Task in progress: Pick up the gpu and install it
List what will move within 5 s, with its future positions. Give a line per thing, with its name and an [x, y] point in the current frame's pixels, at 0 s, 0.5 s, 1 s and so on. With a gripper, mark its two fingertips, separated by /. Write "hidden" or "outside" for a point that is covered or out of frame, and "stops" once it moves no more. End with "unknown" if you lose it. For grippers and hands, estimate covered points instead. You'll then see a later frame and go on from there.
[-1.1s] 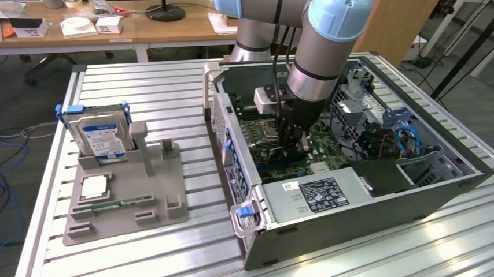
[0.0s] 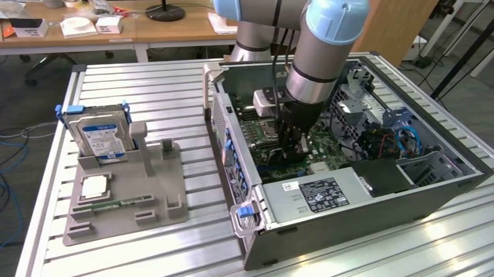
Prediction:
gripper: [279, 155]/[282, 161] [279, 156]/[281, 162] [279, 156]/[281, 162] [278, 150]/[284, 163] [280, 142]/[287, 157] [281, 139]/[287, 153] [282, 143]/[286, 150] stops

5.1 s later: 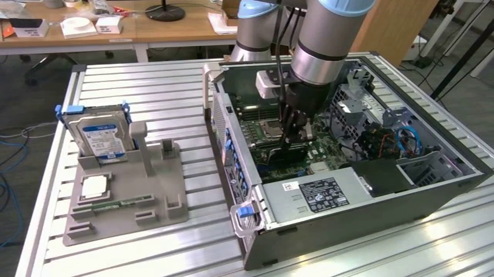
gripper: [284, 146]/[284, 147] [283, 149]/[283, 149] [283, 150]/[283, 150] [282, 144]/[282, 144] [272, 141]/[272, 141] [262, 141]/[262, 141] [251, 142]/[251, 142] [244, 143]/[244, 143] stops

